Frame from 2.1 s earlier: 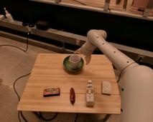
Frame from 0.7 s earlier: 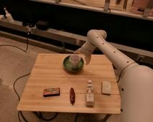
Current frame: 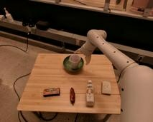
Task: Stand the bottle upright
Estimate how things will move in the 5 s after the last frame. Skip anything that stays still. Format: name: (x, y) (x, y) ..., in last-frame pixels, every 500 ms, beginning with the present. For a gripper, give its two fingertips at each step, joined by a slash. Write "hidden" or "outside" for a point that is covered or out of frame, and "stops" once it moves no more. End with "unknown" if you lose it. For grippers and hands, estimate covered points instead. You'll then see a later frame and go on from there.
robot's right gripper: (86, 65)/(76, 54) (88, 66)/(77, 56) (89, 69)/(77, 58) (89, 75)/(75, 67) (92, 89)/(76, 82) (93, 89)/(78, 82) (97, 93)/(81, 88) (98, 94)/(82, 89) (98, 92)/(81, 88) (97, 91)/(80, 88) (96, 91)/(79, 91)

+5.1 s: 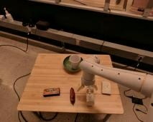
robot's right gripper: (95, 91)/(79, 92) (95, 91)/(79, 92) (96, 93)/(80, 94) (98, 95)/(81, 94) (98, 96)/(82, 94) (98, 98)/(82, 96) (99, 96)/(83, 95) (98, 94)/(82, 94) (96, 94)/(80, 93) (97, 94)/(80, 93) (95, 94)/(79, 93)

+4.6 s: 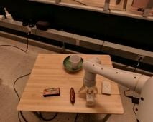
clear plastic bottle with white cap: (90, 94) (90, 94) (87, 94) (85, 91) (84, 89) (83, 88) (77, 82) (74, 76) (72, 74) (70, 72) (67, 74)
robot's right gripper: (96, 94)/(80, 93) (94, 94)/(80, 93) (89, 94)/(84, 94) (85, 92)/(85, 92) (84, 89)/(83, 90) (84, 89)/(83, 89) (79, 82)/(78, 83) (76, 77)/(75, 78) (73, 75)/(73, 76) (72, 73)/(72, 74) (71, 74)/(71, 74)

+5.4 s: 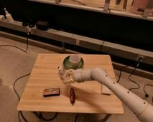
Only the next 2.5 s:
clear plastic bottle with white cap: (64, 75) (66, 77) (70, 77) (76, 79) (79, 80) (81, 82)
robot's right gripper: (66, 77)/(66, 78) (68, 78)/(68, 79) (73, 79)/(73, 80) (79, 81)/(79, 82) (81, 82)/(81, 83) (82, 84)/(82, 85)

